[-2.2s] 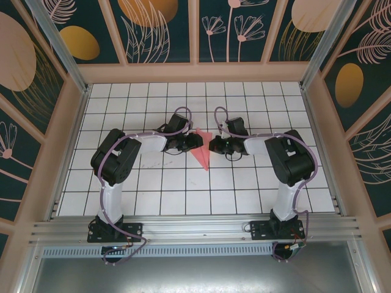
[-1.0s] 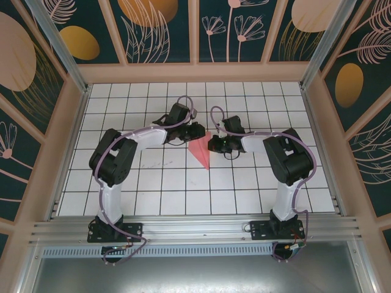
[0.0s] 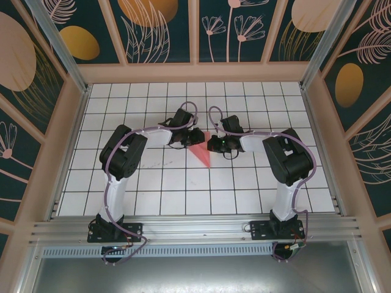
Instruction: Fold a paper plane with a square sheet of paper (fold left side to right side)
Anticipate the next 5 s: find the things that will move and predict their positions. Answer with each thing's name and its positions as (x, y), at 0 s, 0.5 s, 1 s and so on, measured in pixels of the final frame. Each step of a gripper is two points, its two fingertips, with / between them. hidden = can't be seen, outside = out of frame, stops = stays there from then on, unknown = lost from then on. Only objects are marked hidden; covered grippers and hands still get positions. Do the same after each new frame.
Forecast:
robot's right gripper: (208, 147)/(208, 147) (210, 140)/(214, 140) (200, 154)/(201, 154) (202, 159)/(202, 159) (203, 162)/(203, 162) (203, 165)/(204, 165) (205, 168)/(205, 168) (208, 170)/(208, 170) (204, 154)/(204, 154) stops

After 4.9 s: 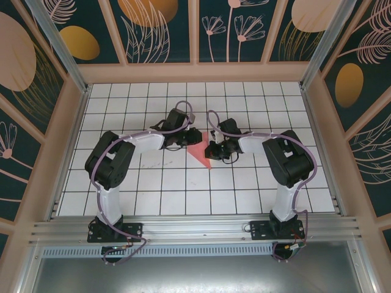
robot's left gripper: (199, 139)/(202, 138) (202, 147)/(203, 147) (201, 147)/(202, 147) (193, 136)/(195, 136) (190, 131)/(191, 131) (195, 132)/(197, 131) (200, 139)/(202, 139) (195, 136)/(197, 136) (187, 126)/(189, 126) (199, 138)/(201, 137) (202, 141)/(205, 140)

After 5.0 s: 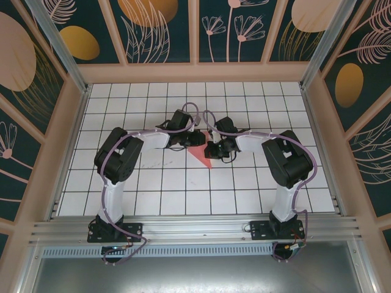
pink folded paper: (199, 146) (200, 146) (200, 146) (200, 146) (200, 146) (200, 146) (200, 147) (199, 147) (199, 141) (197, 125) (193, 106)
robot's left gripper: (202, 141)/(205, 141) (202, 144)/(204, 144) (202, 144)/(204, 144) (201, 144)/(204, 144) (201, 144)/(204, 144) (202, 144)/(204, 144) (200, 135)/(207, 135) (189, 139)/(196, 137) (196, 140)/(200, 138) (201, 129)/(201, 129) (186, 87)/(186, 87)
robot's right gripper: (207, 156)/(207, 156) (209, 155)/(209, 155) (205, 156)/(205, 156) (206, 160)/(206, 160) (208, 164)/(208, 164) (212, 169)/(212, 169) (218, 158)/(223, 159) (214, 142)/(222, 144) (214, 141)/(223, 142) (217, 136)/(229, 140) (215, 112)/(219, 111)

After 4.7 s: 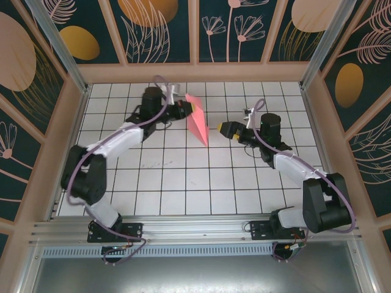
pink folded paper: (197, 118) (191, 98) (192, 98) (193, 99) (197, 104) (201, 111) (205, 117) (205, 134) (206, 144) (207, 147) (208, 147)
robot's left gripper: (194, 108)/(194, 108) (188, 86)/(188, 86) (190, 88)/(190, 88) (190, 87)/(190, 88) (190, 88)/(190, 88) (185, 88)/(191, 90) (142, 99)/(157, 98) (135, 101)/(151, 98) (140, 103)/(155, 100) (157, 114)/(170, 109) (185, 139)/(195, 133)
robot's right gripper: (218, 127)/(228, 130) (206, 109)/(208, 105) (199, 107)/(201, 104) (203, 119)/(204, 116) (198, 110)/(199, 107) (200, 110)/(200, 110) (211, 115)/(212, 115) (213, 140)/(213, 140) (204, 156)/(208, 151) (200, 148)/(216, 141) (223, 131)/(239, 135)

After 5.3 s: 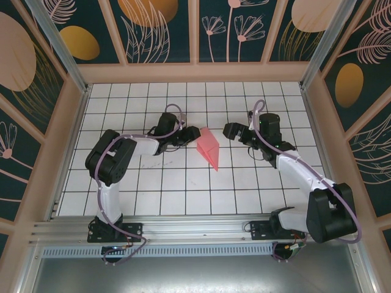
pink folded paper: (208, 148) (206, 148) (203, 153) (204, 154) (204, 155) (204, 156) (199, 156) stops
robot's left gripper: (196, 137)/(201, 134) (195, 135)/(196, 135) (193, 140)/(193, 140) (194, 141)/(194, 141) (194, 142)/(194, 142) (193, 143)/(195, 143) (180, 128)/(189, 130) (195, 162)/(206, 168) (197, 164)/(209, 170) (195, 165)/(203, 170) (198, 167)/(199, 168)
robot's right gripper: (225, 128)/(240, 133) (222, 131)/(236, 134) (213, 131)/(221, 132) (207, 138)/(212, 139) (208, 140)/(210, 140) (210, 142)/(210, 142) (206, 141)/(206, 141) stops

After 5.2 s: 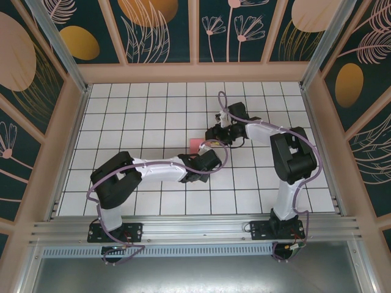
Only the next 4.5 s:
pink folded paper: (199, 157) (201, 153) (203, 150) (206, 147) stops
robot's left gripper: (199, 167)/(200, 167) (201, 161)/(201, 161) (203, 159)/(203, 159) (208, 154)/(209, 154) (206, 155)/(206, 155) (204, 156)/(205, 156) (204, 157)/(204, 157) (204, 158)/(205, 157) (203, 152)/(204, 151) (203, 150)/(203, 150)
robot's right gripper: (205, 139)/(209, 141) (222, 126)/(234, 130) (218, 140)/(229, 144) (213, 143)/(222, 146) (213, 145)/(220, 148) (211, 142)/(218, 145) (208, 142)/(215, 145) stops

